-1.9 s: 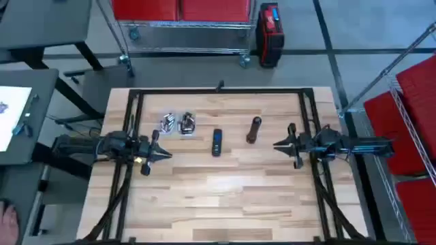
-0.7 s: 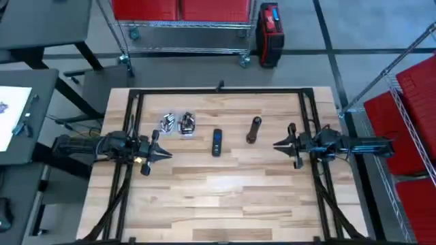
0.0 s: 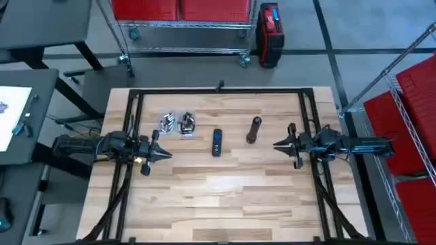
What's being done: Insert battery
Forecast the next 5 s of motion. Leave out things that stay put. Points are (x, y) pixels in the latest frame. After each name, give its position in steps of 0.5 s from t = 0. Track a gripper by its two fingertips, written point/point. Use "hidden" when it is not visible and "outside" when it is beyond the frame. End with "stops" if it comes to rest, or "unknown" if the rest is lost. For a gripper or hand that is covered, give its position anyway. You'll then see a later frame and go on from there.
right gripper: (273, 148)/(273, 144) (273, 148)/(273, 144) (273, 148)/(273, 144) (281, 127)/(281, 124) (279, 122)/(282, 117) (274, 122)/(280, 115) (266, 128)/(274, 118) (259, 138)/(266, 129) (254, 140)/(260, 129) (247, 138)/(253, 128) (241, 135)/(246, 126)

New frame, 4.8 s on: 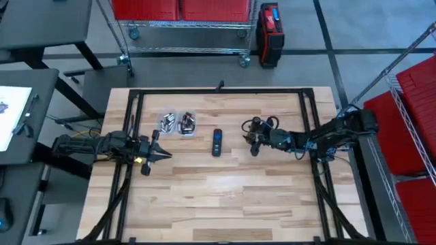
black flashlight body: (253, 131) (247, 127) (242, 124) (237, 121) (235, 123) (235, 125) (235, 126) (235, 127) (236, 123) (240, 119) (244, 122)
round flashlight end cap: (256, 120) (251, 113) (246, 106) (242, 100) (239, 101) (239, 104) (240, 104) (240, 105) (239, 102) (233, 93) (210, 93)
left gripper: (172, 157)/(172, 155) (171, 139)/(170, 137) (169, 121)/(168, 119) (178, 105)/(177, 101) (223, 98)/(222, 91) (244, 108)/(243, 98) (246, 110)/(246, 99) (246, 110)/(246, 100) (245, 106)/(244, 97) (238, 97)/(237, 89) (213, 96)/(211, 89)
right gripper: (243, 136)/(249, 127) (237, 133)/(242, 125) (231, 130)/(235, 122) (226, 128)/(228, 120) (224, 131)/(225, 122) (224, 133)/(225, 125) (224, 133)/(225, 125) (224, 134)/(225, 126) (227, 128)/(229, 120) (230, 123)/(234, 116) (234, 125)/(239, 118)

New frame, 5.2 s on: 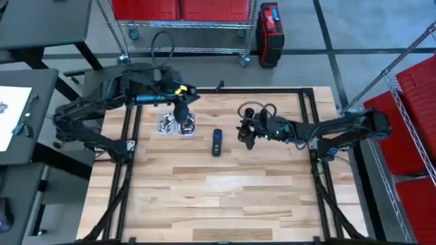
round flashlight end cap: (196, 97) (195, 99) (194, 102) (194, 102) (194, 109) (190, 142) (187, 159) (191, 159) (195, 159) stops
left gripper: (200, 98)/(198, 93) (199, 100)/(197, 95) (198, 102)/(196, 98) (198, 103)/(196, 99) (197, 110)/(195, 106) (192, 145)/(193, 140) (188, 162)/(190, 156) (190, 163)/(193, 155) (192, 164)/(196, 154) (190, 149)/(194, 141) (186, 130)/(192, 124)
right gripper: (236, 128)/(240, 121) (237, 130)/(242, 123) (238, 132)/(243, 125) (240, 127)/(246, 117) (248, 119)/(253, 106) (255, 110)/(261, 97) (253, 114)/(259, 101) (252, 116)/(258, 103) (252, 119)/(258, 106) (253, 114)/(259, 103) (254, 108)/(261, 98)

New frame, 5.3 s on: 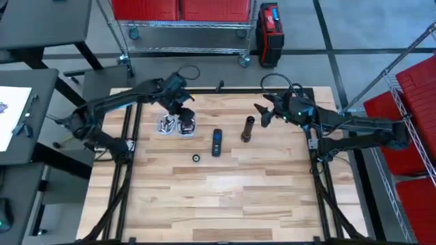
left gripper: (184, 118)/(190, 114) (184, 121)/(189, 118) (183, 123)/(189, 121) (183, 124)/(189, 122) (183, 126)/(188, 124) (185, 124)/(190, 123) (188, 116)/(192, 116) (185, 119)/(190, 119) (185, 120)/(190, 120) (184, 123)/(189, 123) (182, 127)/(188, 126)

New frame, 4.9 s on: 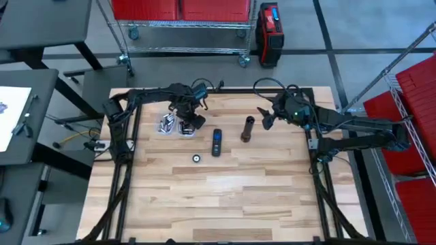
left gripper: (182, 127)/(188, 126) (181, 127)/(187, 127) (180, 128)/(187, 127) (180, 129)/(186, 128) (179, 129)/(185, 128) (179, 129)/(184, 128) (179, 128)/(184, 127) (179, 127)/(184, 127) (194, 105)/(198, 104) (209, 85)/(213, 83) (213, 83)/(216, 80)
right gripper: (257, 107)/(266, 98) (257, 107)/(266, 98) (257, 107)/(266, 98) (257, 107)/(266, 98) (257, 107)/(266, 98) (257, 107)/(266, 98) (257, 107)/(266, 98) (257, 107)/(266, 98) (260, 119)/(268, 109) (259, 132)/(264, 122) (252, 136)/(258, 125)

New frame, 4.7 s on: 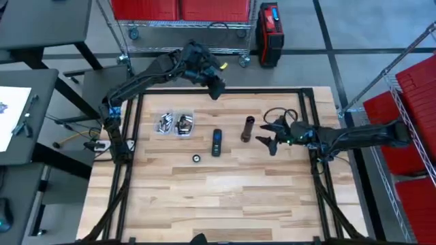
black flashlight body: (248, 129) (248, 129) (248, 129) (249, 122) (249, 119) (250, 119) (250, 120) (250, 122) (251, 126) stops
copper-topped battery: hidden hidden hidden hidden hidden hidden (222, 80) (222, 80) (222, 79) (224, 78) (235, 75)
left gripper: (213, 82)/(216, 80) (213, 83)/(216, 80) (213, 84)/(217, 81) (218, 81)/(221, 79) (220, 81)/(222, 78) (221, 82)/(222, 78) (222, 83)/(223, 79) (222, 83)/(223, 79) (222, 82)/(222, 78) (224, 81)/(225, 77) (239, 79)/(238, 74)
right gripper: (255, 137)/(260, 127) (251, 135)/(256, 125) (243, 137)/(248, 127) (242, 125)/(246, 116) (241, 120)/(245, 113) (242, 121)/(245, 114) (242, 122)/(245, 115) (243, 124)/(246, 116) (244, 127)/(248, 116) (245, 127)/(250, 113) (246, 110)/(255, 93)

